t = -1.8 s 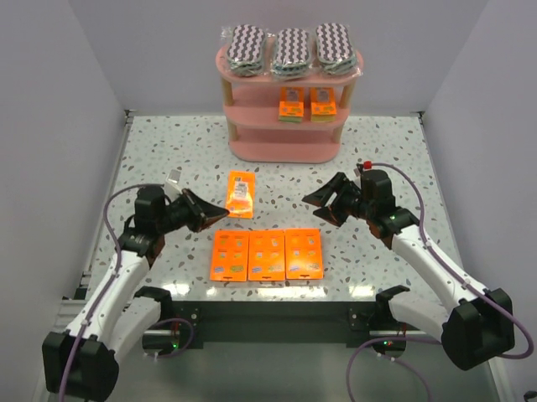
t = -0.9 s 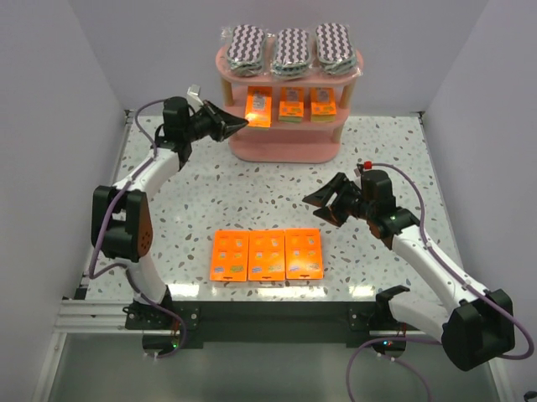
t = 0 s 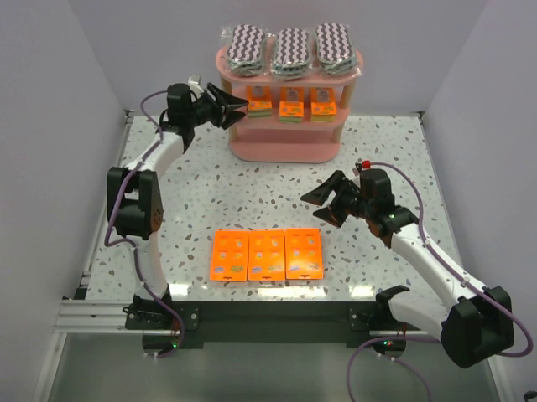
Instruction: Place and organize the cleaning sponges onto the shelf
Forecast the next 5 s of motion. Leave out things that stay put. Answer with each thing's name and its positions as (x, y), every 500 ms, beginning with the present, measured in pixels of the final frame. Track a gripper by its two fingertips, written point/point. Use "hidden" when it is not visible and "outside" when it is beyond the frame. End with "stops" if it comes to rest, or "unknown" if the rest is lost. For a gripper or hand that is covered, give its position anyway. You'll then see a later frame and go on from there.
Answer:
orange sponge box: (304, 254) (304, 254) (304, 254) (303, 252) (299, 235) (293, 220) (295, 194) (302, 163) (306, 147) (311, 143) (317, 142)
robot's left gripper: (244, 113)/(247, 101) (225, 156)/(233, 144) (210, 210)/(222, 199) (207, 228)/(219, 216) (208, 233)/(220, 221) (209, 238)/(221, 225) (210, 239)/(221, 226) (210, 238)/(222, 225) (211, 235)/(223, 221) (212, 230)/(224, 216) (212, 226)/(224, 211)
robot's right gripper: (302, 198)/(314, 212) (306, 227)/(321, 240) (310, 285)/(326, 298) (301, 264)/(316, 282) (307, 237)/(316, 253) (306, 236)/(307, 236) (304, 206)/(304, 206) (312, 166)/(312, 166) (315, 147)/(315, 147) (318, 151)/(318, 151) (325, 149)/(325, 149)

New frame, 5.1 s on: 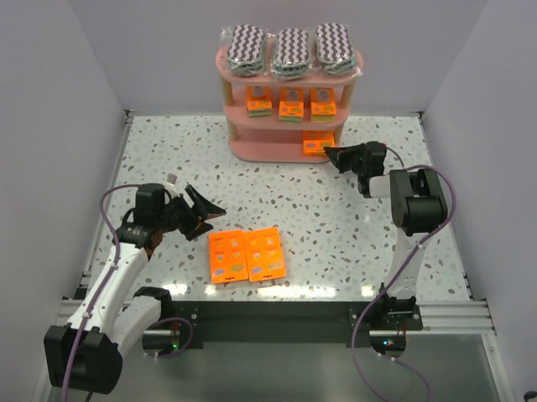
orange sponge box: (265, 254) (265, 254) (265, 254) (265, 254) (265, 254) (265, 254) (264, 249) (275, 221) (271, 171) (279, 144) (281, 143)
robot's left gripper: (212, 225)/(224, 211) (212, 225)/(224, 211) (212, 225)/(224, 210) (211, 224)/(223, 211) (211, 238)/(222, 225) (208, 246)/(219, 234) (205, 255)/(217, 242) (205, 253)/(217, 238) (205, 235)/(218, 220) (204, 228)/(216, 212) (201, 226)/(212, 209)
robot's right gripper: (325, 149)/(325, 149) (325, 151)/(325, 152) (326, 149)/(326, 158) (323, 156)/(327, 172) (282, 266)/(296, 278) (257, 279)/(272, 290) (266, 266)/(270, 273) (275, 244)/(275, 244) (276, 180)/(276, 180) (282, 147)/(282, 147) (284, 148)/(284, 148)

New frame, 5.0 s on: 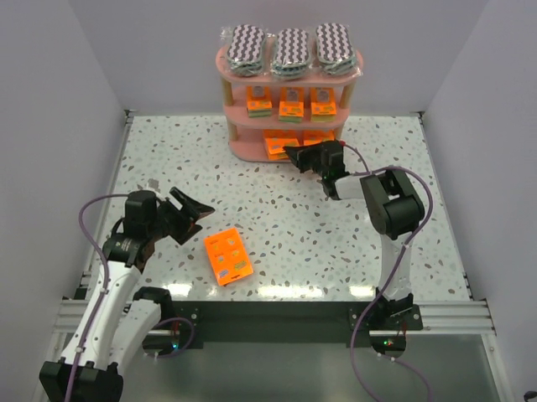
robot's left gripper: (201, 226)/(212, 209) (204, 230)/(216, 213) (204, 230)/(217, 214) (204, 233)/(217, 217) (206, 232)/(217, 216) (207, 233)/(219, 217) (208, 235)/(219, 220) (209, 237)/(219, 222) (214, 211)/(216, 208) (238, 162)/(238, 162) (259, 138)/(259, 138)
robot's right gripper: (285, 148)/(285, 149) (284, 155)/(284, 155) (282, 144)/(282, 144) (284, 148)/(284, 150) (281, 134)/(282, 146) (289, 153)/(291, 166) (306, 175)/(306, 175) (310, 162)/(310, 162) (317, 171)/(317, 171) (324, 180)/(324, 180) (326, 192)/(326, 192)

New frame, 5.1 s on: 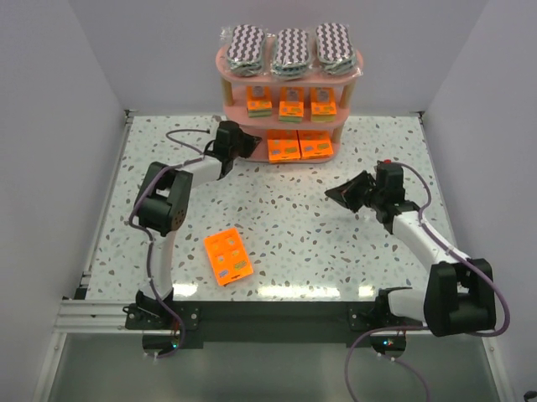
robot's left gripper: (259, 138)/(259, 138) (266, 138)/(266, 138) (269, 133)/(269, 133) (274, 147)/(274, 147) (274, 144)/(274, 144) (273, 139)/(274, 138) (263, 146)/(266, 136) (259, 152)/(259, 152) (231, 186)/(231, 186) (215, 245)/(224, 236) (214, 286)/(225, 274)
robot's right gripper: (327, 193)/(327, 193) (329, 202)/(329, 202) (330, 204)/(330, 204) (329, 205)/(329, 205) (329, 205)/(329, 205) (328, 204)/(328, 204) (328, 203)/(328, 204) (324, 196)/(324, 197) (281, 219)/(281, 219) (270, 252)/(281, 257) (270, 248)/(283, 254)

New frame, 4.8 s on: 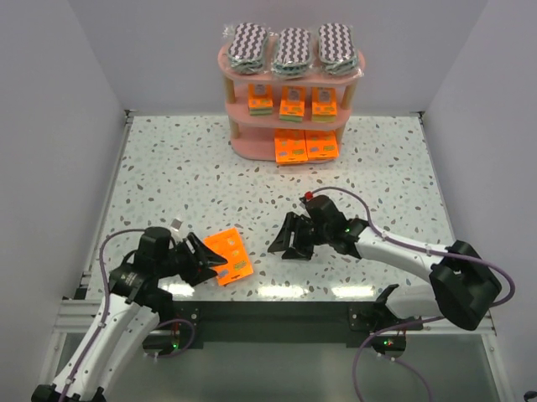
orange sponge box: (228, 256) (228, 256) (236, 241) (248, 216) (254, 208) (254, 208) (254, 208) (258, 205) (254, 195) (253, 176) (257, 157)
robot's left gripper: (217, 272)/(226, 260) (212, 291)/(224, 279) (223, 263)/(235, 251) (233, 217)/(244, 209) (233, 199)/(244, 191) (234, 252)/(243, 241) (245, 238)/(252, 226) (250, 229)/(254, 222) (254, 215)/(254, 215) (246, 187)/(246, 187) (256, 168)/(256, 168)
robot's right gripper: (269, 250)/(282, 256) (271, 249)/(284, 256) (270, 248)/(284, 255) (265, 245)/(279, 252) (266, 242)/(279, 249) (276, 232)/(289, 240) (287, 229)/(299, 238) (295, 227)/(306, 236) (299, 227)/(311, 237) (301, 228)/(312, 237) (308, 222)/(318, 232)

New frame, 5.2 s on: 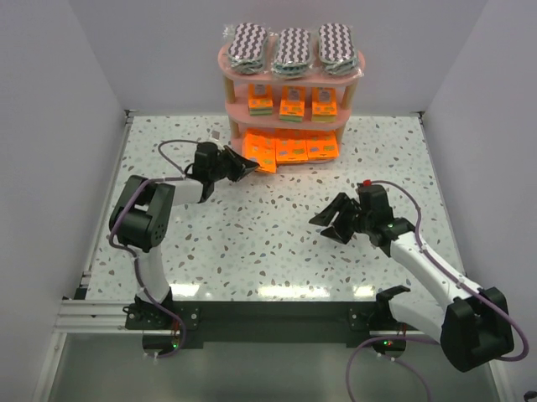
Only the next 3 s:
robot's left gripper: (258, 164)/(258, 164) (258, 152)/(258, 152) (256, 155)/(257, 151) (249, 174)/(257, 159) (222, 177)/(240, 169) (187, 172)/(210, 169) (171, 157)/(195, 161)
robot's right gripper: (311, 221)/(321, 232) (313, 218)/(323, 229) (313, 216)/(323, 227) (313, 214)/(322, 225) (317, 205)/(336, 218) (340, 217)/(365, 229) (353, 231)/(381, 244)

